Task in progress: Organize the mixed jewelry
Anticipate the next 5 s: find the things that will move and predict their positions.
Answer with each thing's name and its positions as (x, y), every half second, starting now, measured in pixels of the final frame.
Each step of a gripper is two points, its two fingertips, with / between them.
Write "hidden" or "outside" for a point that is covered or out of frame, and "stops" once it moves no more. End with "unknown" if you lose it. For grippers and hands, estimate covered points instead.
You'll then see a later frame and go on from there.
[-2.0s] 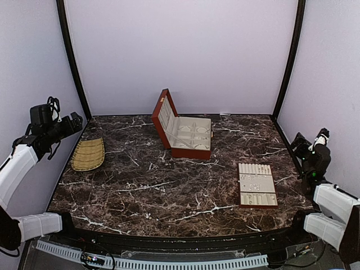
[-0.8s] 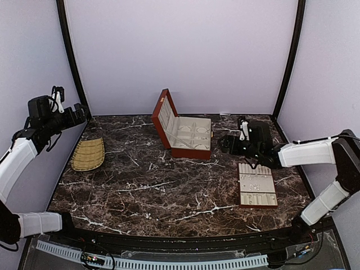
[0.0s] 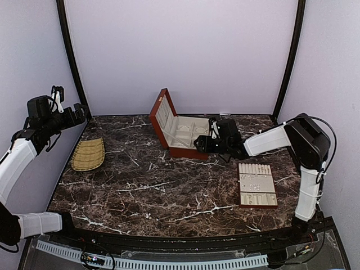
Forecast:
red-brown jewelry box: (178, 130) (167, 127) stops
robot's left gripper: (71, 115)/(88, 108) (74, 116)/(90, 110) (82, 118)/(98, 114) (114, 144)/(125, 146) (145, 176)/(150, 181) (146, 182)/(151, 187) (143, 184)/(148, 189) (144, 187)/(146, 189) (147, 188)/(147, 188) (147, 179)/(150, 182) (145, 186)/(150, 190)
robot's right gripper: (194, 143)/(208, 144) (172, 149)/(186, 147) (183, 138)/(200, 136) (198, 140)/(216, 137) (219, 134)/(238, 134) (226, 134)/(244, 135) (227, 134)/(245, 135) (228, 134)/(246, 136) (231, 133)/(249, 136) (232, 133)/(250, 136) (233, 135)/(252, 138)

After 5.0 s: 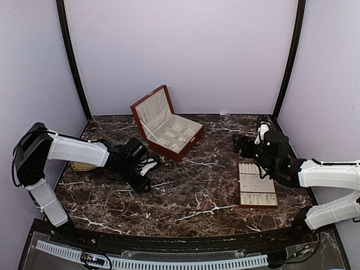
thin chain bracelet: (143, 185) (143, 185) (144, 185) (150, 178) (161, 158) (174, 137) (171, 128) (173, 128) (172, 132) stops
robot's left gripper: (145, 186)/(150, 190) (147, 187)/(148, 188) (149, 185)/(149, 186) (150, 177)/(150, 177) (164, 149)/(164, 149) (173, 129)/(173, 129) (171, 117)/(171, 117) (173, 120)/(173, 121) (172, 125)/(172, 125) (170, 124)/(172, 125) (168, 123)/(177, 127)
robot's right gripper: (233, 135)/(252, 138) (234, 135)/(253, 138) (236, 133)/(255, 137) (239, 132)/(258, 136) (241, 131)/(261, 134) (244, 134)/(264, 138) (245, 135)/(264, 140) stops

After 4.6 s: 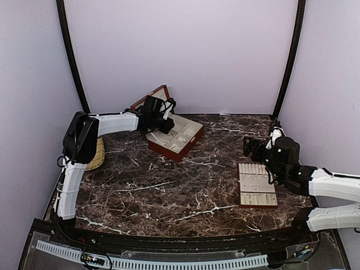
small pearl chain: (129, 185) (129, 185) (129, 185) (129, 185) (129, 185) (129, 185) (130, 185) (132, 184) (135, 182) (142, 166) (154, 147)
robot's left gripper: (168, 123)/(174, 126) (167, 122)/(177, 126) (147, 126)/(158, 129) (119, 172)/(131, 173) (124, 183)/(132, 183) (125, 186)/(131, 186) (128, 185)/(131, 186) (132, 184)/(133, 184) (134, 179)/(135, 179) (139, 169)/(139, 169) (155, 136)/(155, 137)
robot's right gripper: (245, 137)/(264, 142) (247, 136)/(267, 141) (240, 140)/(260, 142) (231, 143)/(250, 143) (233, 139)/(252, 141) (234, 140)/(254, 141) (235, 139)/(255, 141) (236, 139)/(255, 141) (240, 138)/(260, 141) stops

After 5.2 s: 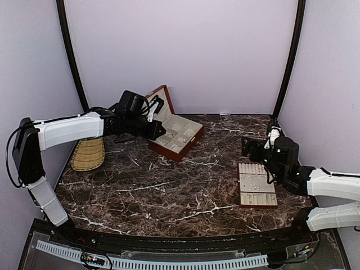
thin chain bracelet: (168, 164) (168, 164) (168, 164) (168, 164) (168, 164) (168, 164) (167, 164) (168, 157) (174, 142) (183, 134) (181, 135)
robot's left gripper: (165, 132)/(165, 132) (170, 139)/(172, 139) (163, 155)/(167, 157) (162, 160)/(169, 163) (161, 160)/(167, 163) (163, 160)/(167, 162) (164, 162)/(165, 163) (165, 156)/(166, 156) (175, 133)/(176, 134) (183, 125)/(184, 126) (182, 124)/(183, 125)
robot's right gripper: (243, 137)/(262, 141) (247, 139)/(266, 143) (246, 141)/(266, 145) (246, 141)/(266, 145) (246, 141)/(266, 145) (247, 141)/(266, 145) (249, 140)/(268, 145) stops

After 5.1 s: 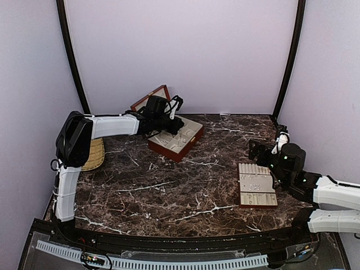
flat cream jewelry tray: (257, 186) (257, 186) (257, 186) (257, 186) (257, 186) (257, 186) (257, 186) (257, 186) (257, 186) (257, 186) (241, 190)
robot's left gripper: (182, 125)/(183, 125) (183, 123)/(184, 123) (185, 118)/(186, 119) (183, 125)/(185, 126) (183, 129)/(184, 130) (181, 129)/(186, 131) (168, 130)/(176, 134) (146, 128)/(159, 132) (143, 126)/(156, 131) (142, 128)/(155, 133) (142, 129)/(155, 134)
robot's right gripper: (251, 141)/(270, 146) (250, 141)/(270, 146) (251, 141)/(270, 146) (251, 141)/(270, 146) (250, 142)/(270, 147) (250, 142)/(269, 147) (251, 143)/(270, 148) (259, 149)/(277, 157) (266, 163)/(282, 174) (261, 169)/(276, 179) (238, 172)/(253, 178)

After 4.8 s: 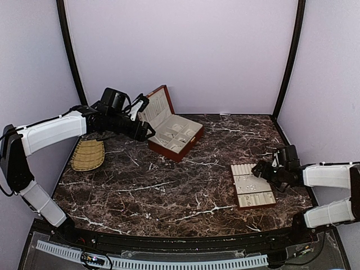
flat cream jewelry tray: (253, 186) (226, 194) (217, 197) (217, 197) (216, 197) (208, 198) stops
robot's left gripper: (142, 128)/(155, 133) (142, 129)/(155, 135) (142, 131)/(154, 137) (142, 131)/(155, 137) (142, 131)/(155, 137) (141, 130)/(154, 136) (146, 141)/(158, 149) (146, 186)/(151, 190) (146, 204)/(150, 208) (147, 212)/(149, 214) (146, 213)/(148, 214)
robot's right gripper: (252, 170)/(267, 178) (215, 172)/(230, 176) (202, 161)/(219, 164) (236, 178)/(253, 186) (233, 183)/(247, 191) (217, 172)/(229, 178) (219, 160)/(234, 166) (229, 153)/(244, 160) (231, 153)/(246, 160) (235, 152)/(249, 159) (235, 152)/(250, 159)

